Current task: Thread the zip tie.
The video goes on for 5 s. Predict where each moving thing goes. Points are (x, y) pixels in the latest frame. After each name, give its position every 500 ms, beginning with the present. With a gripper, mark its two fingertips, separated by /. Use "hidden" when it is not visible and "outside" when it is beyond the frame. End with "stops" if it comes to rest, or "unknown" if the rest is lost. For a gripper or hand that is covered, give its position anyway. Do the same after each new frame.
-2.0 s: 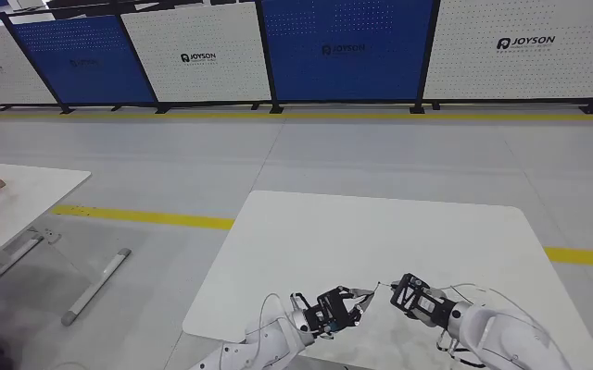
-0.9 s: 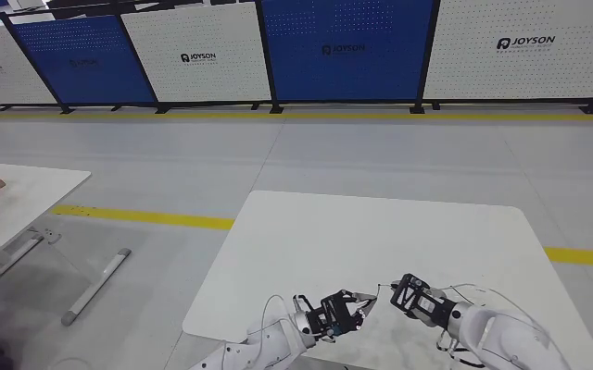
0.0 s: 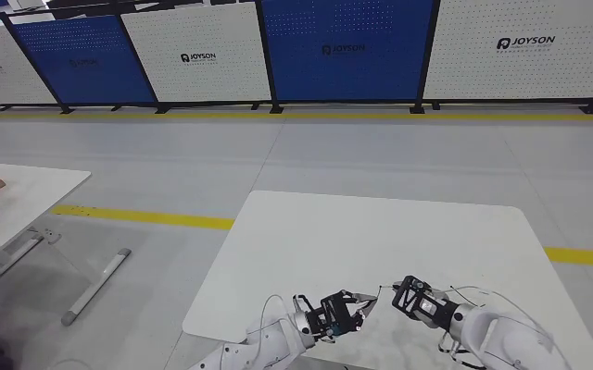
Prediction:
black zip tie: (374, 302) (374, 301) (374, 300) (373, 300) (373, 299) (373, 299) (372, 299) (372, 299) (369, 297) (354, 290) (346, 287)
robot's left gripper: (380, 298)/(380, 298) (379, 296)/(379, 297) (379, 295)/(379, 296) (379, 294)/(379, 295) (379, 294)/(379, 295) (379, 294)/(379, 295) (379, 294)/(379, 295) (379, 294)/(379, 295) (379, 294)/(379, 294) (361, 286)/(361, 286) (354, 278)/(354, 279)

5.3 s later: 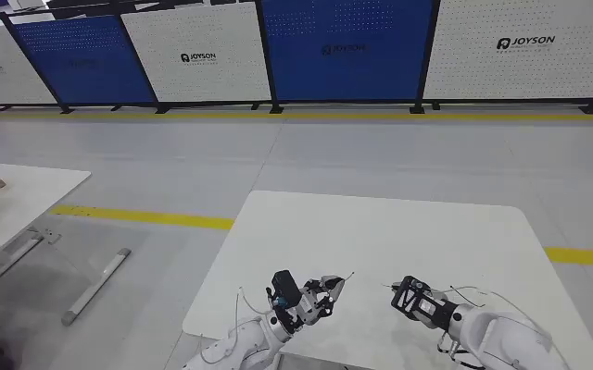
black zip tie: (340, 284) (336, 281) (333, 278) (332, 280) (332, 283) (333, 284) (333, 282) (339, 292) (348, 297) (352, 302) (352, 302)
black zip tie: (401, 290) (401, 290) (400, 291) (397, 291) (395, 292) (393, 299) (397, 301) (395, 301) (387, 299) stops
robot's left gripper: (346, 278)/(346, 279) (336, 271)/(337, 272) (338, 274)/(338, 274) (335, 272)/(336, 273) (337, 277)/(337, 277) (338, 278)/(338, 279) (338, 276)/(339, 276) (343, 285)/(344, 286) (354, 292)/(354, 293) stops
robot's right gripper: (392, 289)/(392, 288) (392, 289)/(392, 288) (392, 289)/(392, 288) (382, 293)/(383, 292) (384, 295)/(384, 294) (386, 302)/(387, 302) (391, 304)/(391, 303) (392, 307)/(392, 307) (381, 302)/(381, 302) stops

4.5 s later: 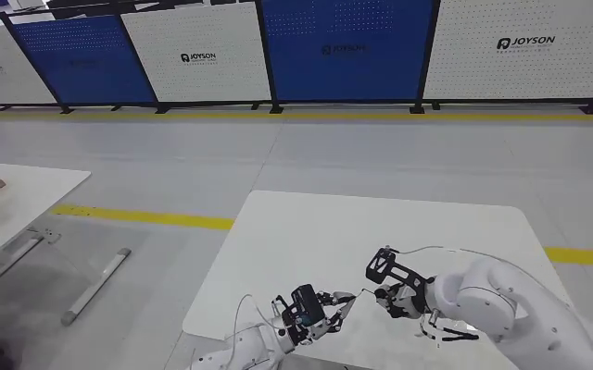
robot's left gripper: (358, 296)/(359, 297) (356, 293)/(357, 293) (358, 297)/(359, 297) (359, 298)/(359, 298) (361, 300)/(361, 301) (360, 296)/(360, 297) (361, 295)/(362, 295) (354, 282)/(365, 303) (336, 274)/(354, 302) (337, 281)/(356, 314) (351, 285)/(366, 312)

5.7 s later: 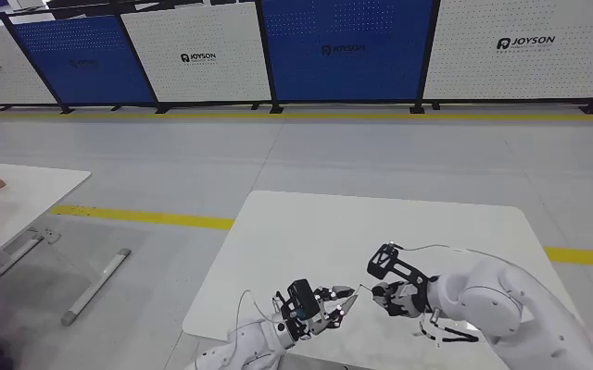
black zip tie: (352, 298) (353, 297) (355, 299) (355, 299) (351, 299) (348, 298) (340, 291) (331, 284) (325, 279) (326, 281) (329, 283)
black zip tie: (379, 295) (379, 295) (379, 297) (379, 298) (378, 298) (377, 299) (369, 291) (362, 282) (356, 276) (359, 279) (362, 279)
robot's left gripper: (356, 288)/(360, 295) (360, 292)/(360, 293) (360, 294)/(360, 295) (358, 292)/(358, 292) (359, 293)/(359, 294) (357, 292)/(357, 293) (348, 285)/(349, 286) (344, 285)/(344, 286) (334, 272)/(334, 273) stops
robot's right gripper: (374, 300)/(374, 300) (373, 300)/(374, 299) (375, 301)/(375, 301) (376, 303)/(376, 302) (373, 302)/(374, 301) (372, 305)/(375, 299) (367, 312)/(380, 288) (371, 319)/(398, 275) (372, 314)/(403, 272) (372, 314)/(403, 273) (372, 322)/(404, 279)

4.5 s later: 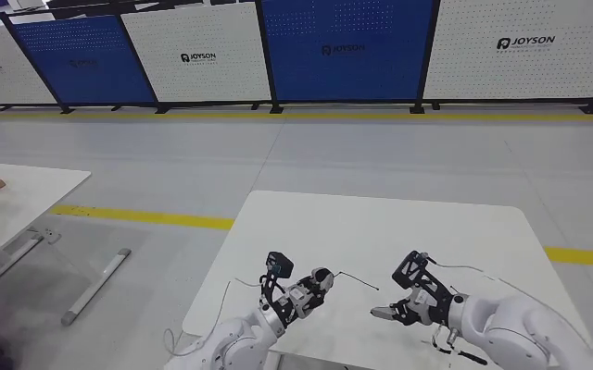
black zip tie: (326, 281) (329, 283) (330, 281) (332, 279) (335, 277) (338, 278) (339, 277) (341, 279) stops
black zip tie: (359, 279) (362, 279) (363, 275) (362, 271) (364, 266) (367, 267) (367, 267) (370, 270) stops
robot's left gripper: (335, 273)/(335, 273) (338, 275)/(339, 275) (338, 272)/(338, 272) (340, 272)/(341, 272) (341, 267)/(341, 267) (345, 271)/(345, 271) (346, 269)/(347, 269) (349, 272)/(349, 272) stops
robot's right gripper: (372, 314)/(403, 273) (372, 322)/(404, 279) (361, 317)/(392, 280) (360, 310)/(390, 277) (359, 303)/(390, 272) (360, 297)/(391, 271) (363, 282)/(381, 267) (370, 273)/(370, 273) (362, 282)/(380, 269) (372, 273)/(373, 273) (369, 276)/(376, 271)

